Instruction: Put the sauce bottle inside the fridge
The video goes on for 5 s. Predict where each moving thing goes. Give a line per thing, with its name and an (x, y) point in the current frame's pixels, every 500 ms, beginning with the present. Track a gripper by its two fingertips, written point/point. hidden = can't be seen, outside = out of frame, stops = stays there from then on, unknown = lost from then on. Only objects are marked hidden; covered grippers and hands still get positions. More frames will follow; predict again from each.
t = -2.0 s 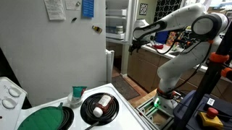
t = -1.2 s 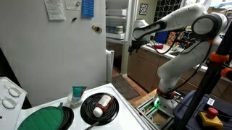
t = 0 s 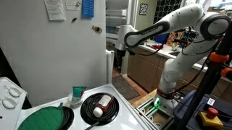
gripper: (118, 65)/(119, 70) (114, 72)/(118, 77) (112, 74)/(118, 79) (106, 76)/(114, 81) (99, 89)/(111, 92) (96, 100)/(110, 102) (96, 100)/(110, 101) (96, 100)/(110, 102) (99, 100)/(111, 102) (96, 98)/(108, 101) (93, 102)/(106, 105)

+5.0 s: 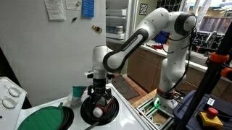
red sauce bottle with white cap: (104, 105) (104, 105) (104, 105) (103, 105) (103, 104) (106, 100) (108, 97) (109, 94) (113, 85) (115, 77) (115, 69)
gripper: (93, 102)/(106, 105) (95, 104)/(108, 106) (96, 107)/(109, 109) (97, 108)/(108, 110) (97, 108)/(108, 110) (101, 103)/(112, 105) (103, 100)/(114, 103) (104, 97)/(113, 100) (108, 87)/(116, 92) (109, 76)/(114, 82) (109, 72)/(112, 78)

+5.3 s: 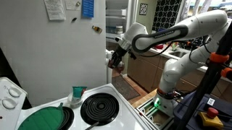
red sauce bottle with white cap: (115, 65) (116, 59) (117, 52) (120, 46) (124, 40) (124, 37) (125, 30) (126, 21) (126, 17) (126, 11) (124, 6)
gripper: (110, 63)/(111, 68) (113, 56)/(112, 61) (114, 53)/(112, 57) (119, 43)/(115, 46) (123, 39)/(118, 41) (124, 37)/(118, 39) (128, 23)/(121, 25) (127, 16)/(121, 18) (127, 16)/(121, 17) (127, 9)/(120, 10) outside

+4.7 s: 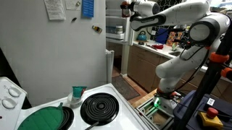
red sauce bottle with white cap: (125, 8) (124, 5) (122, 3) (121, 0) (121, 1) (120, 1) (119, 2) (119, 2) (119, 3) (119, 3) (118, 4)
gripper: (127, 6)/(120, 7) outside outside outside outside outside outside outside outside outside outside/(115, 0)

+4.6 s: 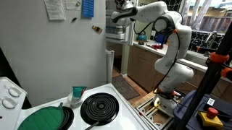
red sauce bottle with white cap: (119, 3) (118, 5) (117, 6) (116, 7) (115, 7) (114, 7) (114, 7) (113, 7) stops
gripper: outside (122, 0)/(114, 1) (119, 3)/(115, 3) (121, 4)/(114, 4) (120, 2)/(113, 1) (118, 2)/(111, 0) (117, 3)/(110, 0) (117, 3)/outside (122, 5)/(115, 2) (126, 11)/(120, 8) (130, 12)/(124, 10)

